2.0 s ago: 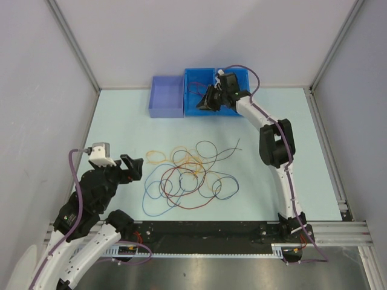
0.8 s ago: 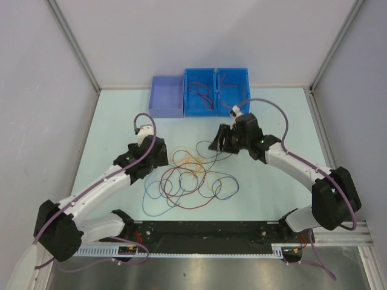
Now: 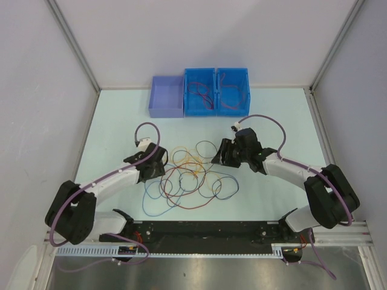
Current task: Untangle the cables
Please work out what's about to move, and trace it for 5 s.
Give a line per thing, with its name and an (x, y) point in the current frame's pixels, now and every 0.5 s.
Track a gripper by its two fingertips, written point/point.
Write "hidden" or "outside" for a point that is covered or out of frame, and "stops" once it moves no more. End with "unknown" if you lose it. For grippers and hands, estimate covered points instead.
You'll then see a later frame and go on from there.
light blue cable: (161, 191) (160, 191) (160, 181) (165, 120) (181, 127) (184, 129) (182, 127) (202, 126) (224, 126) (229, 125) (210, 120)
dark blue cable: (180, 184) (180, 184) (179, 182) (176, 172) (171, 187) (170, 188) (170, 188) (172, 186) stops
robot's left gripper: (144, 175)/(158, 171) (149, 176)/(153, 174) (157, 156)/(157, 156) (153, 85)/(153, 85) (177, 114)/(177, 114) (177, 112)/(177, 112) (174, 111)/(174, 111) (176, 136)/(176, 136) (184, 154)/(200, 153) (165, 151)/(181, 153) (164, 151)/(180, 156)
robot's right gripper: (212, 161)/(220, 163) (214, 161)/(221, 163) (216, 159)/(223, 161) (222, 149)/(229, 150) (206, 157)/(212, 154) (186, 167)/(191, 166) (185, 168)/(185, 168) (219, 102)/(219, 102) (229, 99)/(229, 99) (237, 67)/(237, 67) (212, 84)/(212, 84)

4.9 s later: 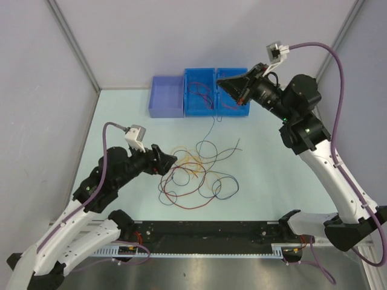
light blue cable: (212, 120) (201, 123) (204, 132) (204, 138) (210, 143) (200, 133) (178, 116) (170, 94) (166, 67) (165, 63) (167, 76)
robot's left gripper: (161, 153)/(177, 157) (178, 123)/(194, 134) (193, 104)/(208, 126) (200, 110)/(214, 125) (214, 123)/(217, 125) (208, 118)/(208, 118) (178, 95)/(178, 95) (162, 64)/(162, 64) (164, 50)/(164, 50) (169, 56)/(169, 56) (162, 68)/(177, 63)
robot's right gripper: (218, 80)/(218, 80) (204, 97)/(204, 97) (200, 108)/(200, 108) (201, 108)/(201, 108) (204, 104)/(204, 104) (205, 107)/(211, 103) (233, 126)/(246, 128) (232, 163)/(244, 165) (232, 160)/(243, 161) stops

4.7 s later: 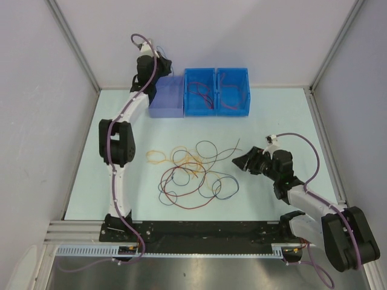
light blue cable: (166, 67) (168, 81) (169, 95) (170, 98) stops
orange cable: (172, 158) (172, 158) (172, 158) (172, 158) (172, 158) (172, 158) (169, 132) (168, 109) (180, 119) (187, 133) (194, 134)
robot's left gripper: (170, 62)/(170, 62) (160, 70)/(176, 65) (147, 80)/(164, 72) (152, 143)/(169, 138) (135, 166)/(149, 157) (141, 162)/(151, 156) (150, 155)/(150, 155) (142, 77)/(142, 77) (161, 102)/(161, 102) (176, 120)/(176, 120) (183, 121)/(183, 121)
robot's right gripper: (233, 160)/(241, 162) (233, 160)/(241, 162) (233, 159)/(241, 161) (233, 159)/(241, 161) (233, 159)/(242, 162) (234, 159)/(242, 162) (234, 159)/(242, 162) (234, 159)/(242, 162) (229, 153)/(236, 153) (212, 138)/(215, 130) (200, 136)/(206, 130)

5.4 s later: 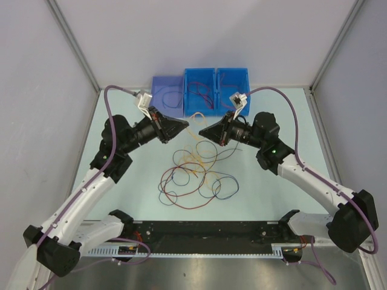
orange cable: (198, 135) (202, 131) (204, 132) (208, 126) (199, 129) (198, 129) (181, 132) (186, 106) (202, 89) (224, 80) (232, 83)
robot's left gripper: (188, 123)/(189, 123) (179, 137)/(191, 144) (200, 151)/(211, 158) (196, 141)/(196, 141) (165, 119)/(165, 119) (163, 119)/(163, 119) (166, 118)/(166, 118) (170, 99)/(170, 99) (183, 77)/(183, 77) (214, 60)/(214, 60) (229, 63)/(229, 63)
robot's right gripper: (199, 132)/(199, 132) (206, 128)/(206, 128) (207, 128)/(207, 128) (216, 129)/(216, 129) (234, 134)/(234, 134) (240, 134)/(240, 134) (216, 145)/(230, 141) (220, 157)/(236, 157) (225, 168)/(242, 169) (243, 163)/(256, 170) (240, 162)/(252, 169)

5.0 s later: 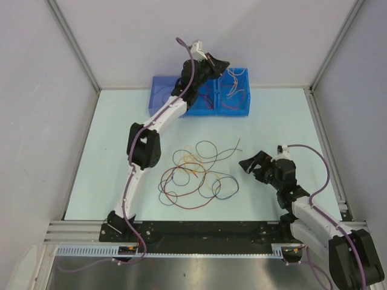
orange cable: (233, 83) (229, 88) (230, 91) stops
dark blue cable: (173, 185) (173, 185) (173, 185) (173, 185) (173, 185) (173, 185) (173, 185) (173, 185) (174, 186) (183, 159) (188, 165)
robot's left gripper: (228, 63)/(228, 63) (223, 69)/(235, 63) (226, 66)/(240, 63) (211, 71)/(230, 71) (163, 123)/(184, 122) (151, 159)/(171, 157) (161, 171)/(176, 170) (167, 176)/(176, 175) (173, 177)/(173, 177) (179, 144)/(179, 144) (180, 156)/(180, 156)
robot's right gripper: (240, 162)/(253, 169) (240, 162)/(252, 169) (240, 162)/(252, 169) (240, 162)/(252, 169) (240, 163)/(252, 170) (238, 162)/(251, 169) (237, 162)/(250, 170) (237, 162)/(250, 170) (237, 162)/(250, 170) (237, 162)/(249, 170) (221, 157)/(230, 157)

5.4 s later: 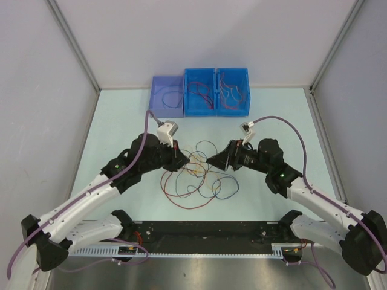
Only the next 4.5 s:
dark blue cable: (190, 176) (196, 182) (201, 182) (204, 178) (206, 174) (208, 170) (207, 168) (203, 166) (200, 164) (201, 158)
robot's left gripper: (189, 160)/(189, 160) (198, 169)/(198, 169) (192, 164)/(204, 171) (181, 165)/(196, 172) (187, 171)/(202, 182) (194, 163)/(210, 176) (203, 161)/(214, 171) (209, 165)/(211, 166) (203, 161)/(203, 161) (202, 159)/(202, 159)
robot's right gripper: (207, 160)/(216, 158) (204, 164)/(208, 162) (207, 165)/(207, 165) (212, 161)/(212, 161) (217, 152)/(217, 152) (215, 151)/(215, 151) (213, 152)/(213, 152) (212, 149)/(212, 149) (213, 148)/(213, 152) (217, 153)/(224, 150)

